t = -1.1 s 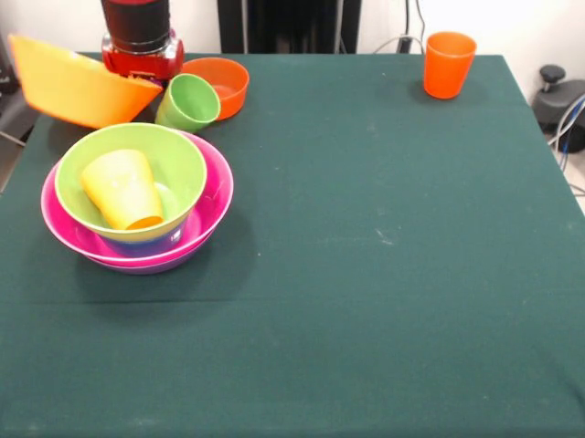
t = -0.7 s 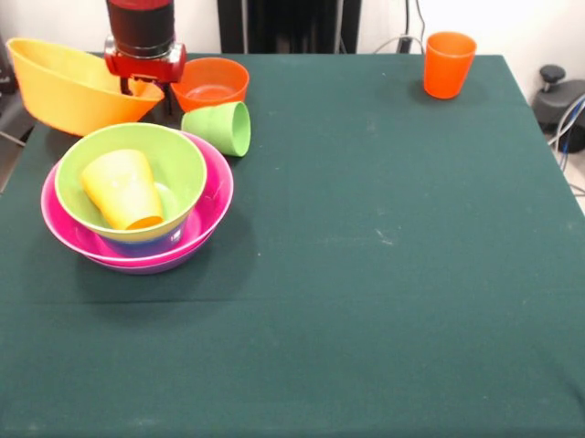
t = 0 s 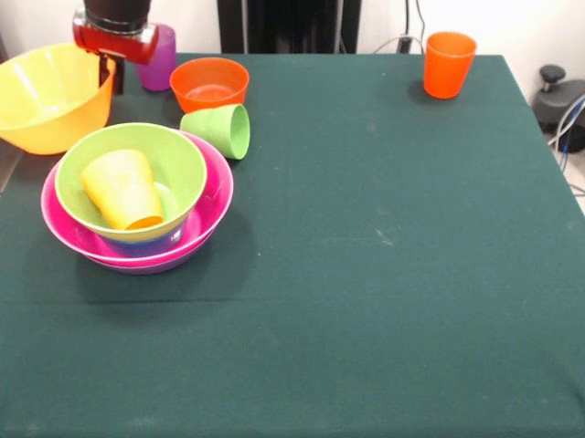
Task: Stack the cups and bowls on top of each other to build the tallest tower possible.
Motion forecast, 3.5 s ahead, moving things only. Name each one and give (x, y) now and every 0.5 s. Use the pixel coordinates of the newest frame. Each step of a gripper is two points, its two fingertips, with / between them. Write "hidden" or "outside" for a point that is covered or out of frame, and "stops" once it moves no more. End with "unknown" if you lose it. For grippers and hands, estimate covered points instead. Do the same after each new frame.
large yellow bowl: (49, 99) (39, 89) (49, 68) (46, 57) (49, 55) (53, 43) (53, 18) (46, 4)
robot gripper: (103, 92)/(118, 94) (93, 79)/(107, 83) (94, 66)/(100, 68) (91, 51)/(96, 54) (95, 50)/(99, 53) (97, 39)/(101, 41) (92, 15)/(97, 17) (84, 0)/(89, 1)

